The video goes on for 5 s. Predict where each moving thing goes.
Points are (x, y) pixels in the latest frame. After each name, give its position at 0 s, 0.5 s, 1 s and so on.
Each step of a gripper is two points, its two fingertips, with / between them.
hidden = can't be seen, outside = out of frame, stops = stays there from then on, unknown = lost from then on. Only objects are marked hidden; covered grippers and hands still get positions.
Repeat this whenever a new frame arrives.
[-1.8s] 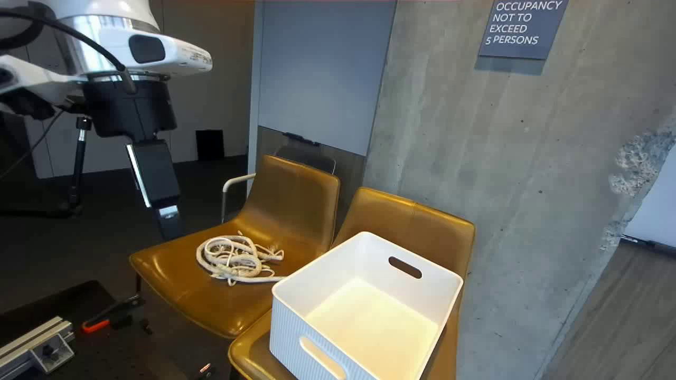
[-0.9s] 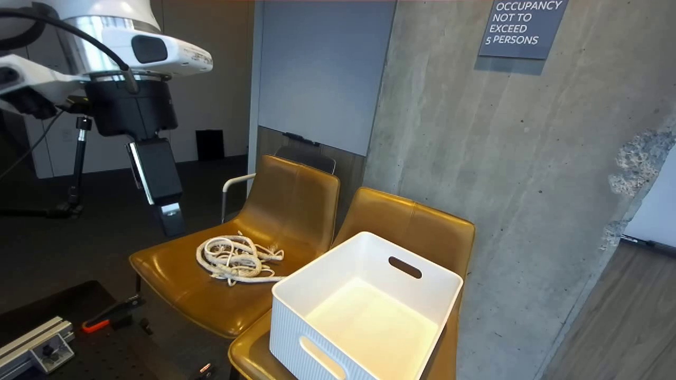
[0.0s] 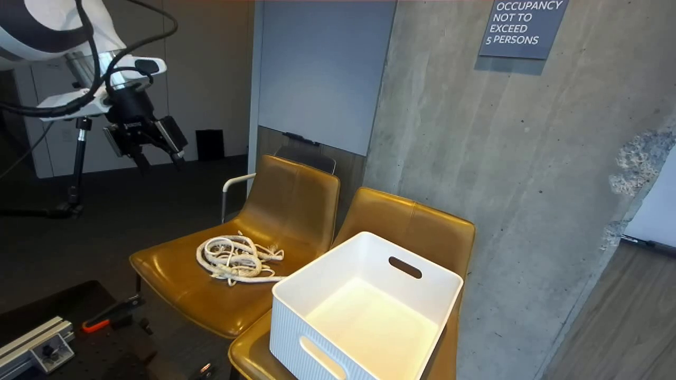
short thick white rope: (232, 261) (232, 261) (232, 261) (232, 261) (232, 261) (232, 261) (232, 261) (232, 262) (238, 257) (255, 239) (305, 199)
looped thick white rope: (229, 253) (229, 253) (229, 253) (229, 253) (229, 253) (229, 253) (229, 253) (229, 254) (235, 248) (256, 229) (312, 188)
gripper: (184, 168)/(151, 171) (205, 174)/(172, 176) (221, 202)/(189, 205) (230, 224)/(199, 230) (231, 236)/(203, 249) (216, 241)/(190, 257) (218, 254)/(193, 271) (214, 263)/(202, 270) (212, 264)/(212, 264) (257, 218)/(257, 218) (306, 153)/(306, 153)

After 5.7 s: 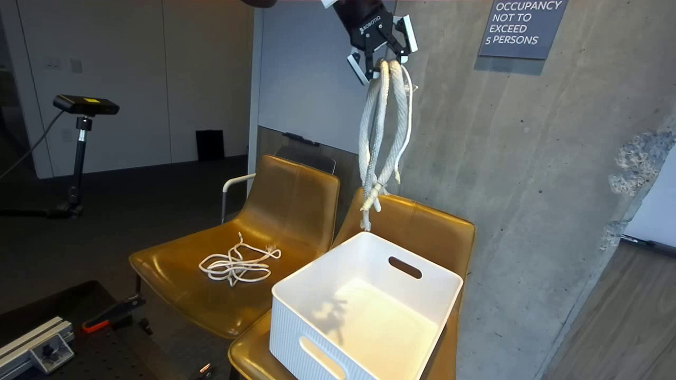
short thick white rope: (373, 145) (372, 191) (371, 237) (370, 277) (368, 302) (368, 312) stops
looped thick white rope: (387, 133) (383, 182) (380, 231) (382, 279) (394, 324) (398, 342) stops
gripper: (404, 82)/(404, 82) (432, 148)/(432, 148) (397, 204)/(397, 204) (396, 202)/(378, 205) (368, 182)/(331, 189) (284, 192)/(250, 197) (242, 217)/(209, 221) (239, 241)/(209, 244) (244, 265)/(215, 267) (241, 270)/(217, 272) (235, 272)/(227, 273)

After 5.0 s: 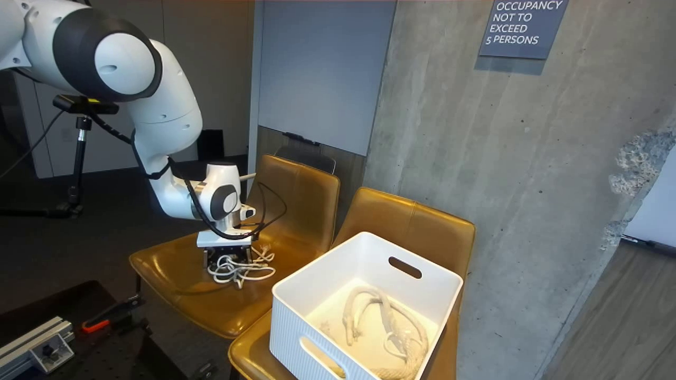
long thin white cord: (237, 266) (257, 243) (277, 221) (304, 192) (371, 155) (436, 193) (428, 261) (411, 283) (373, 257) (334, 243) (343, 262)
gripper: (235, 272)/(227, 273) (257, 269)/(257, 269) (288, 217)/(288, 217) (321, 144)/(321, 144) (394, 66)/(394, 66) (461, 117)/(461, 117) (431, 205)/(431, 205) (390, 235)/(390, 235) (337, 170)/(337, 170) (325, 165)/(325, 165) (372, 200)/(372, 200)

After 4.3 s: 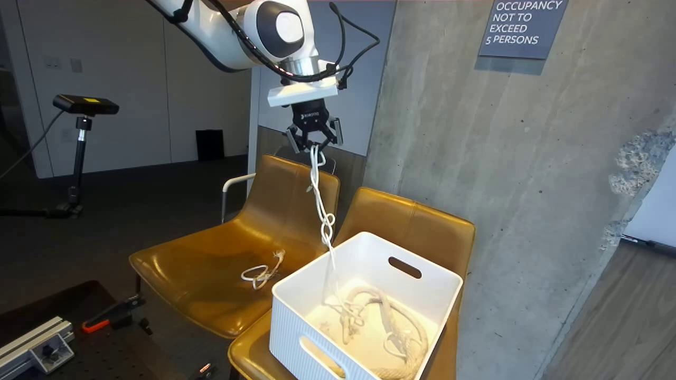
long thin white cord: (331, 236) (340, 256) (348, 275) (341, 323) stops
short thin frayed cord: (262, 272) (262, 272) (262, 272) (262, 272) (262, 272) (262, 272) (262, 272) (262, 272) (263, 273) (275, 262) (289, 249)
gripper: (322, 160)/(322, 160) (353, 190)/(353, 190) (383, 210)/(379, 211) (385, 208)/(358, 210) (315, 210)/(280, 215) (266, 230)/(233, 236) (267, 248)/(235, 253) (277, 267)/(246, 272) (277, 276)/(254, 280) (274, 278)/(267, 279) (287, 260)/(284, 260)

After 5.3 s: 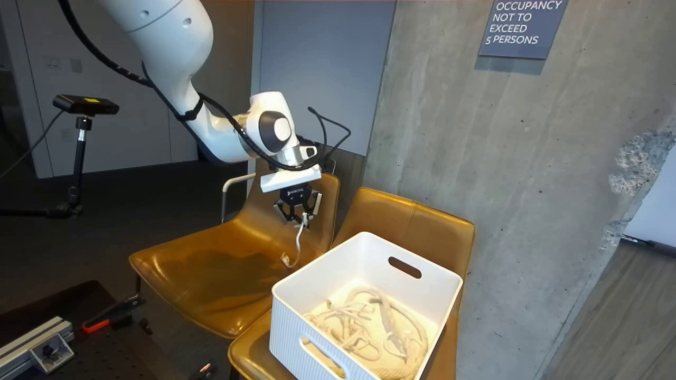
short thin frayed cord: (297, 242) (346, 196) (388, 220) (422, 281) (370, 286) (325, 274) (329, 292) (336, 311) (343, 330) stops
gripper: (309, 229)/(306, 230) (365, 157)/(361, 159) (458, 139)/(454, 142) (425, 216)/(421, 217) (339, 238)/(335, 239) (295, 223)/(292, 224) (357, 252)/(353, 252) (377, 259)/(358, 261) (395, 264)/(354, 268) (385, 295)/(346, 298) (392, 320)/(356, 324)

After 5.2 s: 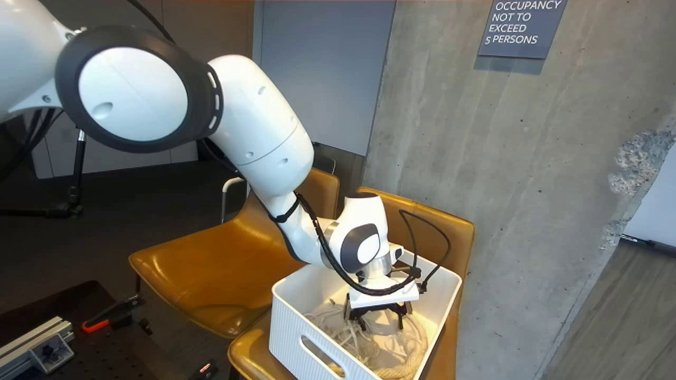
short thick white rope: (368, 312) (368, 314) (369, 316) (370, 315) (371, 314) (362, 274) (333, 201) (279, 133) (240, 131) (207, 133) (191, 134)
long thin white cord: (343, 327) (343, 327) (344, 328) (344, 327) (343, 326) (340, 304) (331, 263) (318, 216) (302, 215) (289, 214) (283, 213)
gripper: (400, 326)/(365, 332) (404, 325)/(371, 332) (403, 330)/(378, 335) (392, 337)/(387, 338) (379, 325)/(379, 325) (372, 246)/(372, 246) (347, 155)/(347, 155) (293, 92)/(293, 92) (244, 86)/(244, 86) (208, 94)/(208, 94) (222, 102)/(222, 102)

